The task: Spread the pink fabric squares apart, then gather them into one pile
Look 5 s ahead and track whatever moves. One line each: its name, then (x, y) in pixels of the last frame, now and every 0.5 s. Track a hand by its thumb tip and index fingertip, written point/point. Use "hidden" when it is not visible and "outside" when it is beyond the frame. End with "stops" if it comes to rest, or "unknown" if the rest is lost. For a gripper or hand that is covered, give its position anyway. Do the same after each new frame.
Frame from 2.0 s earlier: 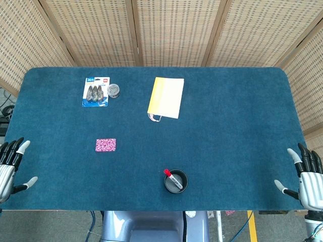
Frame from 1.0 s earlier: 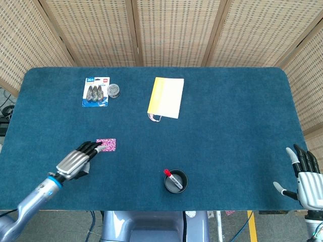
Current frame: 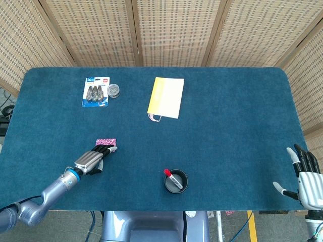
pink patterned square: (105, 148) (104, 157) (103, 164) (105, 171) (106, 175) stops
pink patterned square: (105, 147) (104, 154) (104, 156) (104, 155) (104, 155) (105, 156) (108, 157) (113, 159) stops
left robot hand: (102, 160)/(117, 148) (99, 171)/(116, 159) (98, 180)/(115, 167) (99, 189)/(117, 177) (99, 181)/(116, 169) (99, 173)/(116, 160) (102, 174)/(118, 162) (107, 176)/(123, 164) (105, 180)/(119, 156) (98, 181)/(108, 154) (97, 178)/(107, 157)

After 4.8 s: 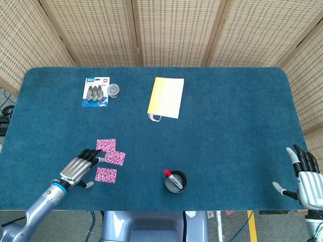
pink patterned square: (115, 158) (115, 158) (115, 158) (115, 158) (114, 157) (112, 156) (106, 161) (104, 168) (106, 173) stops
left robot hand: (93, 183)/(104, 160) (103, 171)/(112, 153) (109, 166)/(117, 150) (111, 165)/(119, 151) (111, 163)/(118, 150) (110, 162)/(116, 150) (104, 167)/(109, 154) (101, 174)/(106, 161) (103, 180)/(109, 166) (104, 182)/(111, 166) (105, 180)/(113, 161)

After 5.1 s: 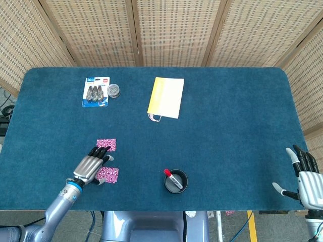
pink patterned square: (106, 145) (106, 145) (106, 145) (106, 145) (106, 145) (106, 145) (105, 144) (104, 143) (105, 145) (108, 158) (108, 169)
left robot hand: (105, 179)/(113, 159) (100, 152)/(103, 133) (105, 154)/(108, 135) (106, 154)/(107, 138) (106, 153)/(107, 138) (106, 152)/(107, 139) (105, 151)/(106, 138) (103, 148)/(104, 137) (104, 151)/(106, 139) (107, 164)/(110, 151) (105, 174)/(109, 161)

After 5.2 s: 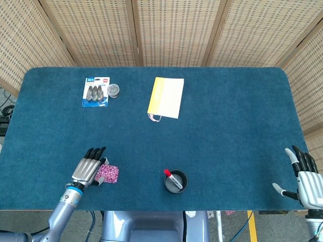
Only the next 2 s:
left robot hand: (104, 177)/(108, 164) (106, 181)/(110, 167) (105, 183)/(109, 168) (104, 183)/(110, 166) (102, 179)/(110, 150)

